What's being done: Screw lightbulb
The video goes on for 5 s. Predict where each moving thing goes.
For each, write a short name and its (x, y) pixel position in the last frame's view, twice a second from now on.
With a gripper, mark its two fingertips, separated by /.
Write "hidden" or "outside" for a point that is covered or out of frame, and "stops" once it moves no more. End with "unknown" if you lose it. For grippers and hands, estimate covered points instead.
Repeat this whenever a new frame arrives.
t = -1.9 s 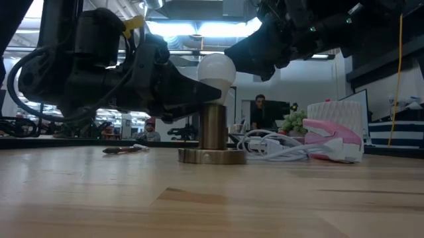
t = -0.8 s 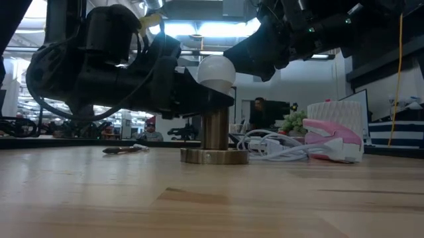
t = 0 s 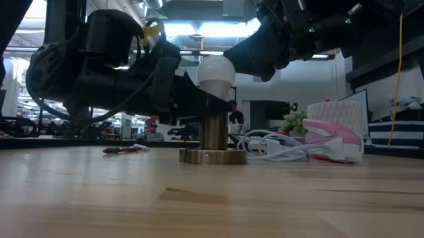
white light bulb: (216, 80) (216, 80) (215, 80) (215, 80) (215, 80) (211, 80) (208, 78) (208, 77) stops
robot's left gripper: (225, 114)/(230, 109) (224, 119)/(230, 111) (225, 115)/(230, 108) (226, 108)/(231, 100) (226, 108)/(230, 101) (223, 108)/(229, 102) (222, 104)/(228, 99) (222, 104)/(228, 98) (219, 119)/(225, 115) (217, 126)/(222, 122) (217, 126)/(222, 123)
robot's right gripper: (227, 66)/(226, 74) (227, 66)/(226, 74) (227, 66)/(226, 74) (227, 67)/(226, 74) (227, 67)/(226, 74) (227, 68)/(227, 75) (232, 83)/(231, 88) (231, 79)/(230, 84) stops

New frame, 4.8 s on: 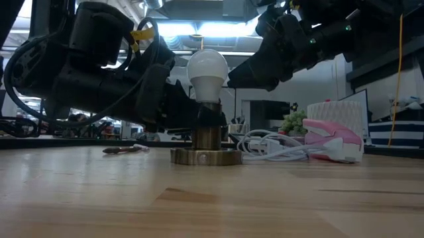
robot's left gripper: (217, 126)/(222, 122) (217, 126)/(222, 122) (217, 126)/(222, 123) (217, 126)/(222, 123) (217, 126)/(222, 123) (215, 132)/(220, 131) (215, 133)/(220, 132) (213, 134)/(222, 131) stops

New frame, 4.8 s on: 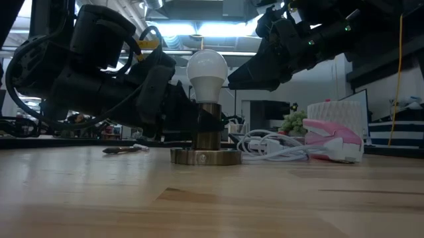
robot's left gripper: (213, 136)/(222, 128) (211, 136)/(219, 127) (203, 136)/(210, 132) (178, 107)/(180, 91) (169, 115)/(170, 89) (168, 107)/(166, 77) (181, 92)/(178, 63) (186, 93)/(186, 79) (197, 68)/(197, 63) (199, 55)/(199, 55) (200, 58)/(200, 58)
robot's right gripper: (230, 79)/(230, 84) (230, 79)/(230, 84) (230, 79)/(230, 84) (229, 79)/(230, 84) (229, 78)/(230, 84) (229, 78)/(230, 83) (230, 77)/(229, 82) (225, 69)/(226, 71) (225, 64)/(224, 65) (223, 62)/(223, 63) (219, 67)/(219, 68)

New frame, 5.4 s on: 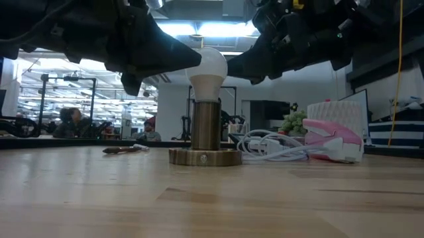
robot's left gripper: (199, 60)/(199, 60) (197, 65)/(197, 65) (197, 65)/(197, 65) (186, 67)/(186, 67) (178, 68)/(178, 68) (174, 53)/(174, 53) (190, 53)/(190, 53) (191, 50)/(191, 50) (196, 55)/(196, 55) (192, 67)/(192, 67) (189, 69)/(189, 69)
robot's right gripper: (220, 68)/(220, 69) (222, 66)/(221, 67) (225, 64)/(223, 66) (230, 61)/(228, 63) (231, 61)/(229, 62) (224, 65)/(223, 66) (223, 63)/(223, 64) (221, 65)/(221, 67) (217, 72)/(217, 73) (221, 68)/(220, 70) (227, 67)/(225, 70)

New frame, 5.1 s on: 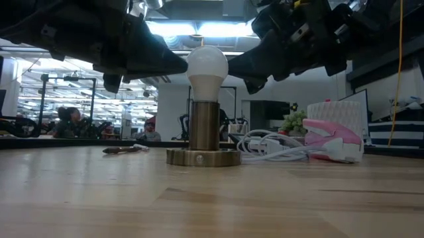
robot's left gripper: (189, 69)/(189, 69) (184, 72)/(184, 72) (166, 63)/(166, 63) (180, 66)/(180, 66) (185, 65)/(185, 65) (193, 64)/(193, 64) (192, 65)/(192, 65) (191, 66)/(191, 66) (186, 73)/(186, 73) (176, 71)/(176, 71) (169, 65)/(169, 65)
robot's right gripper: (229, 67)/(227, 69) (231, 66)/(229, 68) (231, 66)/(229, 68) (223, 67)/(223, 68) (222, 66)/(222, 67) (219, 69)/(218, 70) (220, 63)/(219, 64) (221, 61)/(220, 62) (224, 56)/(223, 58) (224, 56)/(223, 58) (225, 45)/(225, 46)

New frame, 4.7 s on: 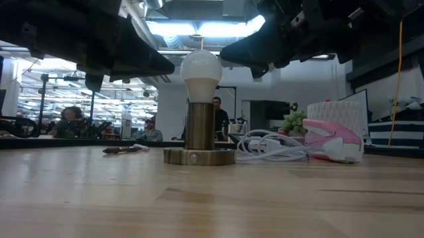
robot's left gripper: (172, 67)/(172, 67) (167, 63)/(167, 63) (170, 63)/(170, 63) (172, 63)/(172, 63) (199, 38)/(199, 38) (202, 46)/(202, 46) (196, 59)/(196, 59) (193, 60)/(193, 60) (190, 48)/(190, 48) (194, 53)/(194, 53) (187, 67)/(187, 67)
robot's right gripper: (224, 52)/(223, 54) (225, 46)/(224, 48) (224, 51)/(224, 52) (224, 55)/(224, 56) (226, 61)/(226, 61) (218, 64)/(217, 65) (217, 60)/(216, 61) (219, 58)/(218, 59) (220, 37)/(219, 39) (211, 59)/(211, 60) (210, 61)/(209, 62)

